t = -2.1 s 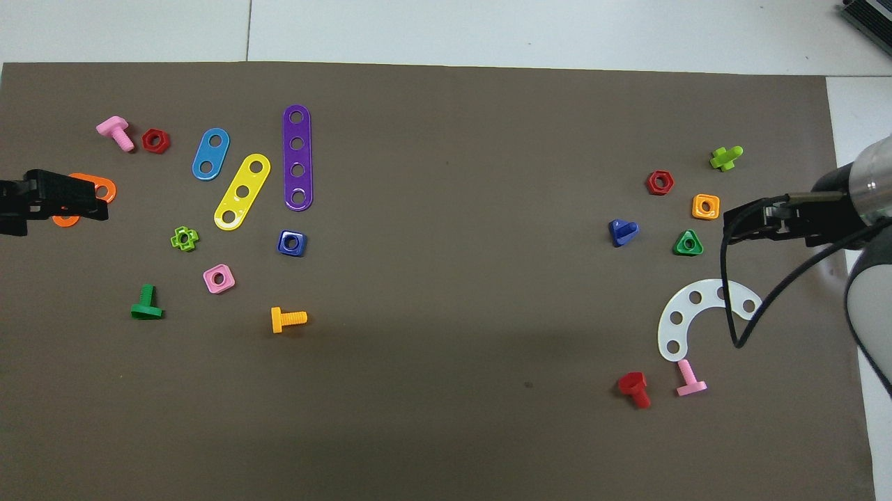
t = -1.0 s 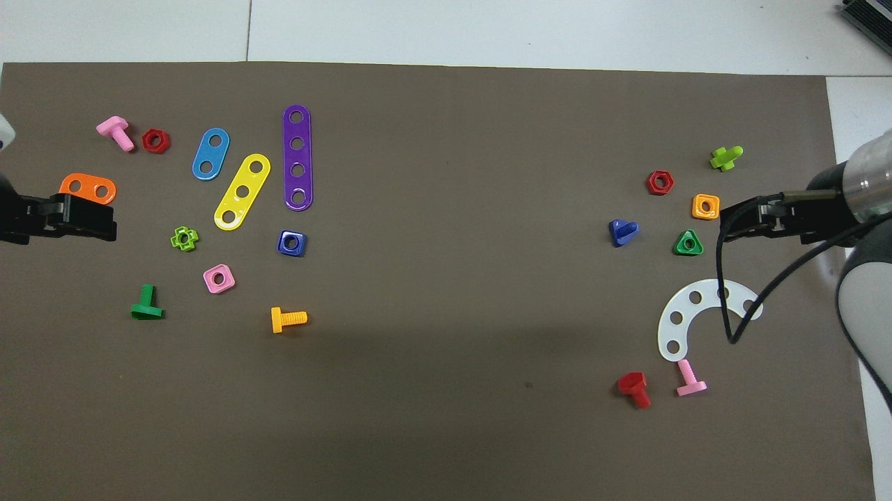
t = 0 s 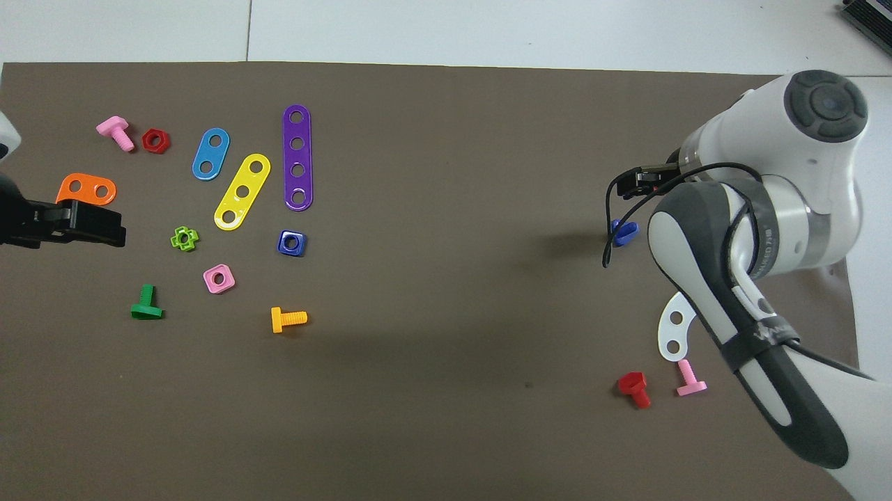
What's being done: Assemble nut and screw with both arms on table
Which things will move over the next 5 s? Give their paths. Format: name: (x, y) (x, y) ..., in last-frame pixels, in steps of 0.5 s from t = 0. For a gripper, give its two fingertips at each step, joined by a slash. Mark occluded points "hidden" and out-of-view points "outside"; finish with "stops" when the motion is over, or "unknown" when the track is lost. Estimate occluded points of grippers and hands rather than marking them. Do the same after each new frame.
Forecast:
blue triangular-head screw: (623, 232) (623, 232) (623, 233) (624, 235) (617, 233) (583, 237) (513, 253) hidden hidden (454, 287) (454, 287)
robot's left gripper: (115, 235)/(33, 237) (124, 238)/(45, 236) (167, 240)/(95, 236) (233, 231)/(171, 223) (264, 240)/(211, 234) (292, 238)/(243, 232) (305, 237)/(263, 232) (308, 240)/(268, 234) (307, 243)/(271, 236) (304, 247)/(273, 239) (302, 242)/(280, 237)
robot's right gripper: (683, 191)/(628, 192) (658, 223)/(612, 224) (651, 231)/(616, 232) (648, 225)/(614, 225) (635, 227)/(623, 227) (591, 225)/(581, 225) (504, 255)/(494, 253) (470, 276)/(460, 274) (471, 282)/(447, 276) (516, 254)/(464, 242) (621, 237)/(562, 229)

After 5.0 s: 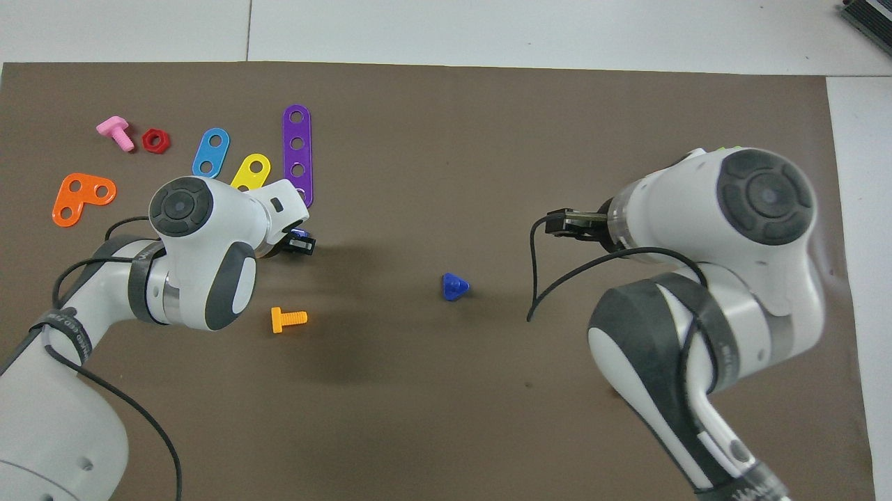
blue square nut: (295, 241) (359, 242) (435, 258) (469, 268) (472, 274) (472, 275) (473, 273) (477, 268) (473, 266) (470, 277) (466, 262)
robot's left gripper: (302, 243)/(280, 237) (357, 238)/(332, 237) (441, 267)/(415, 267) (460, 272)/(435, 272) (465, 275)/(440, 275) (465, 276)/(440, 275) (465, 275)/(440, 275) (469, 270)/(444, 270) (462, 268)/(438, 268) (458, 284)/(434, 284) (455, 265)/(431, 266)
robot's right gripper: (620, 237)/(560, 229) (770, 227)/(703, 223) (813, 222)/(739, 223) (807, 238)/(732, 247) (797, 242)/(721, 247) (797, 241)/(720, 236) stops

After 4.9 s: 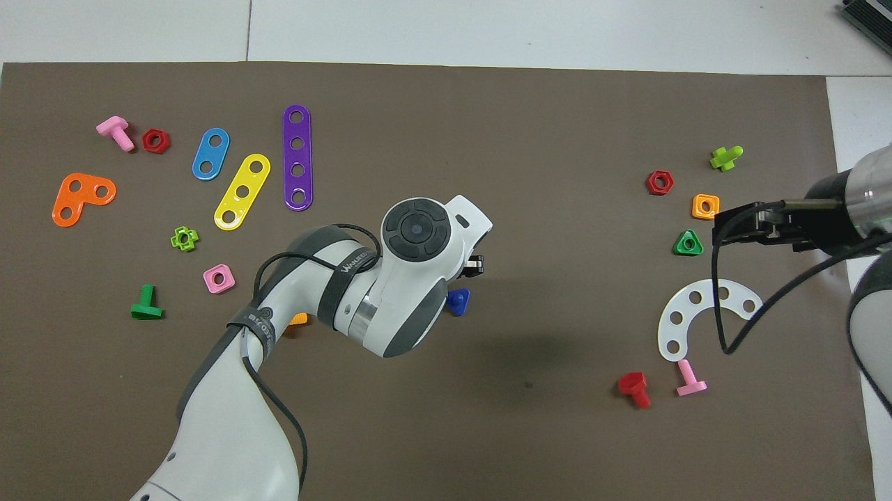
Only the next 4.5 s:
blue square nut: (466, 264) hidden hidden hidden hidden (457, 303) stops
robot's left gripper: (455, 270)/(430, 270) (460, 271)/(435, 272) (472, 291)/(447, 292) (471, 302)/(446, 304) (476, 301)/(437, 304) (432, 229)/(379, 242) (272, 200)/(214, 212) (175, 233)/(100, 240) (151, 226)/(71, 235) (143, 230)/(63, 234)

